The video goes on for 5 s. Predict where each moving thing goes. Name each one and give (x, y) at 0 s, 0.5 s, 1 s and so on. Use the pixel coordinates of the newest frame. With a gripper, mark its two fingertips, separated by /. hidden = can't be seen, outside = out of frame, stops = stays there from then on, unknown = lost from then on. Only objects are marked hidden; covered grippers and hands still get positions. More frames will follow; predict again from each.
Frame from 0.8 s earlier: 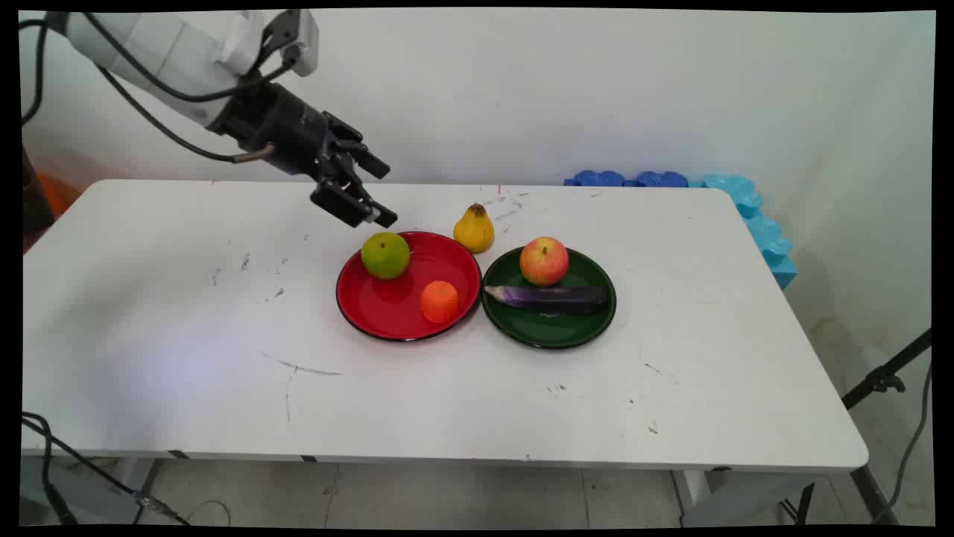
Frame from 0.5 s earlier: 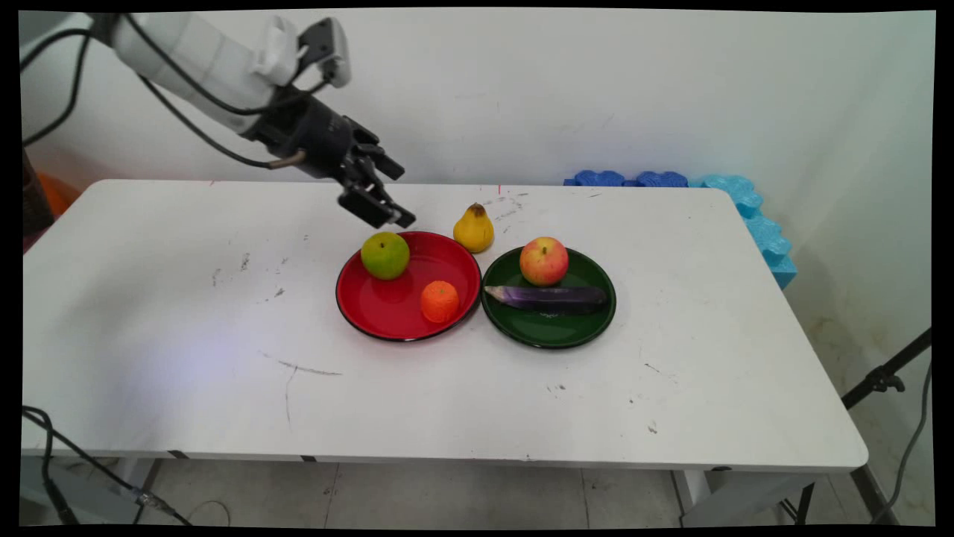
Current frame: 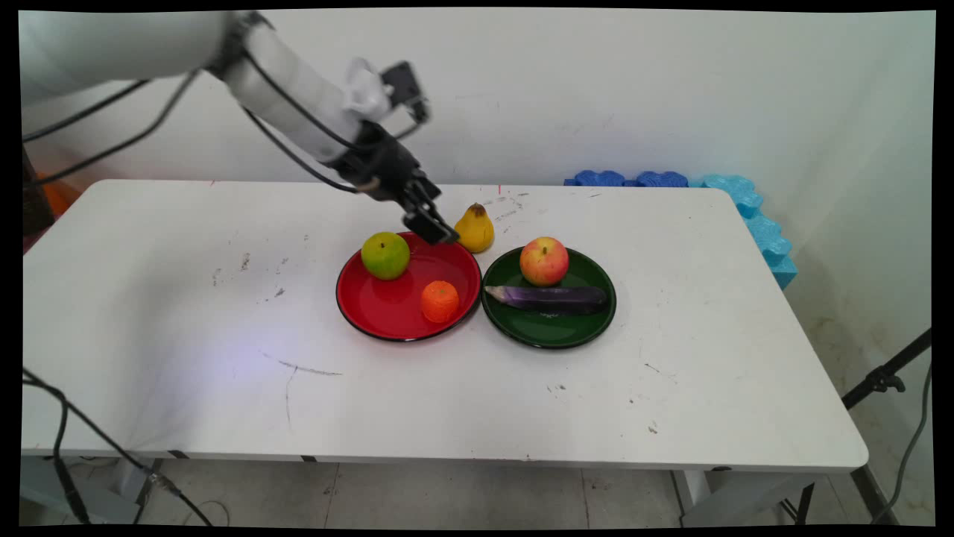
purple eggplant: (549, 298) (549, 298) (549, 298) (549, 298) (550, 292) (553, 284) (553, 278) (542, 284) (519, 319) (492, 362) (481, 392)
robot gripper: (453, 242)/(438, 195) (493, 276)/(483, 239) (512, 303)/(506, 269) (522, 315)/(517, 284) (525, 311)/(521, 282) (527, 303)/(524, 277) (526, 296)/(524, 274) (504, 302)/(503, 278) (482, 337)/(482, 312) (461, 379)/(461, 352) (453, 409)/(453, 382)

